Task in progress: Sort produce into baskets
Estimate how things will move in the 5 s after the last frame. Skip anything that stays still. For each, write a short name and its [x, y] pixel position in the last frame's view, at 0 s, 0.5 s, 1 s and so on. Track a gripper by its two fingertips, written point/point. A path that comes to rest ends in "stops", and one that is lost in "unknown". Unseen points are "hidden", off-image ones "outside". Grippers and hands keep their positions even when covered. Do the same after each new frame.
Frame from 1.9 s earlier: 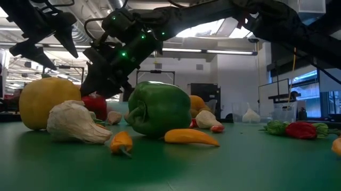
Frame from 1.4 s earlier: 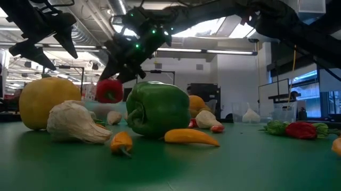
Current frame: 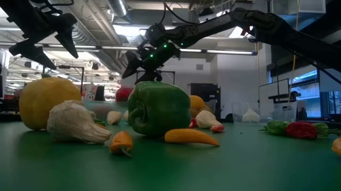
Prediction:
green bell pepper: [158, 109] [158, 109] [158, 109] [158, 109] [158, 109] [158, 109] [158, 109] [152, 100] [141, 80] [133, 73] [132, 80]
robot's left gripper: [57, 70]/[78, 59] [57, 70]/[77, 59] [57, 69]/[77, 59] [57, 69]/[77, 59] [57, 70]/[75, 60] [54, 72]/[72, 63] stops
robot's right gripper: [122, 77]/[135, 84] [118, 55]/[125, 70] [151, 45]/[140, 66] [182, 43]/[161, 61] [163, 42]/[145, 54] [161, 65]/[143, 71] [175, 113]/[154, 112] [163, 120]/[149, 117] [133, 82]/[138, 83] [121, 65]/[131, 70] [119, 80]/[129, 86]

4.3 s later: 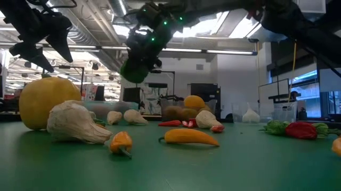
green bell pepper: [134, 71] [132, 78] [130, 85] [128, 92] stops
robot's right gripper: [124, 72]/[134, 76] [119, 73]/[129, 79] [116, 83]/[127, 90] [117, 88]/[128, 95] [118, 90]/[132, 96] [118, 88]/[132, 94] [118, 72]/[131, 79] [94, 26]/[96, 43] [31, 20]/[44, 42] [39, 64]/[57, 77] [47, 72]/[57, 78]

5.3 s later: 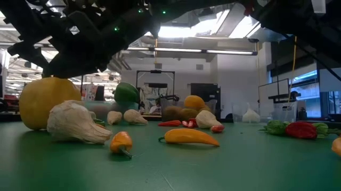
yellow bell pepper: [50, 103] [52, 104] [58, 99] [81, 83] [112, 68] [119, 64] [119, 72] [116, 71] [116, 68] [92, 75] [97, 82]
robot's left gripper: [53, 71]/[73, 63] [53, 71]/[73, 63] [53, 71]/[73, 63] [53, 71]/[73, 63] [54, 70]/[73, 62] [54, 70]/[74, 62] [54, 69]/[75, 61] [76, 55]/[94, 43] [99, 41]/[112, 30] [96, 54]/[105, 39] [89, 62]/[98, 48]
robot's right gripper: [47, 70]/[57, 76] [44, 82]/[54, 87] [51, 86]/[52, 86] [80, 60]/[81, 60] [111, 51]/[111, 51] [120, 53]/[120, 53] [122, 63]/[122, 63] [120, 58]/[120, 58] [116, 58]/[116, 58] [93, 64]/[93, 64] [98, 70]/[98, 71]

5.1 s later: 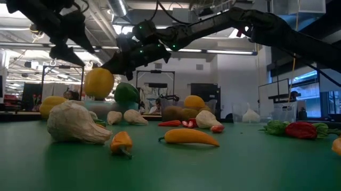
yellow bell pepper: [99, 83] [104, 65] [103, 51] [106, 44] [105, 44] [101, 48] [99, 55] [103, 71] [104, 80] [101, 87] [100, 92]
robot's left gripper: [85, 66]/[94, 53] [68, 67]/[80, 54] [77, 61]/[91, 47] [97, 46]/[100, 30] [111, 53]/[115, 38] [111, 53]/[115, 40] [99, 63]/[111, 58] [100, 85]/[114, 85] [103, 85]/[116, 82] [99, 88]/[113, 87] [99, 94]/[114, 94]
robot's right gripper: [98, 69]/[98, 69] [106, 52]/[106, 53] [106, 40]/[106, 40] [108, 31]/[109, 32] [106, 28]/[106, 28] [106, 29]/[107, 31] [128, 20]/[129, 26] [138, 2]/[137, 10] stops

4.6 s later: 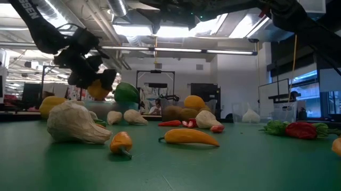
yellow bell pepper: [99, 89] [100, 92] [99, 92] [99, 93] [100, 93] [103, 96] stops
robot's left gripper: [99, 91]/[113, 91] [99, 94]/[114, 94] [98, 96]/[112, 97] [99, 96]/[112, 96] [102, 98]/[116, 97] [100, 100]/[115, 100] [98, 93]/[112, 92] [83, 86]/[94, 83] [59, 90]/[84, 84] [51, 93]/[77, 91] [50, 103]/[78, 101]
robot's right gripper: outside/[137, 8] [139, 1]/[137, 10] outside/[138, 8] outside/[138, 8] outside/[138, 8] [137, 22]/[136, 33] stops

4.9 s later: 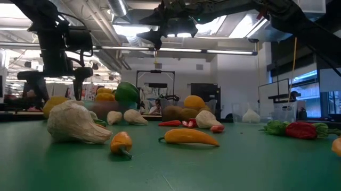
yellow bell pepper: [58, 108] [60, 109] [60, 109] [60, 109] [58, 108] [56, 108] [69, 97] [87, 84] [93, 87] [94, 91] [93, 92]
robot's left gripper: [50, 103]/[78, 100] [56, 103]/[84, 99] [50, 89]/[78, 88] [53, 99]/[78, 100] [52, 105]/[75, 107] [51, 105]/[69, 107] [73, 81]/[89, 78] [82, 79]/[97, 76] [82, 88]/[97, 85] [85, 91]/[101, 88] [84, 93]/[105, 88]

